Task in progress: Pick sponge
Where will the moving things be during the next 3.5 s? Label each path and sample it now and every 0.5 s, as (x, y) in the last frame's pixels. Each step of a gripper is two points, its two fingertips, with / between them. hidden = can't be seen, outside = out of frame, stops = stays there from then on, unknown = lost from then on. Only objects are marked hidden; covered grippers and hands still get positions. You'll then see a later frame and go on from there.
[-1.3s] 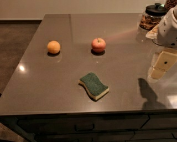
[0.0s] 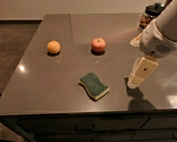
green and yellow sponge: (93, 86) (93, 86) (93, 86) (93, 86) (93, 86) (93, 84) (96, 75) (99, 67)
robot gripper: (131, 86)/(131, 43) (122, 91)/(121, 51) (112, 96)/(111, 58) (104, 100)/(103, 65) (98, 102)/(97, 72) (97, 95)/(98, 72) (100, 85)/(101, 64) (103, 77)/(105, 56)

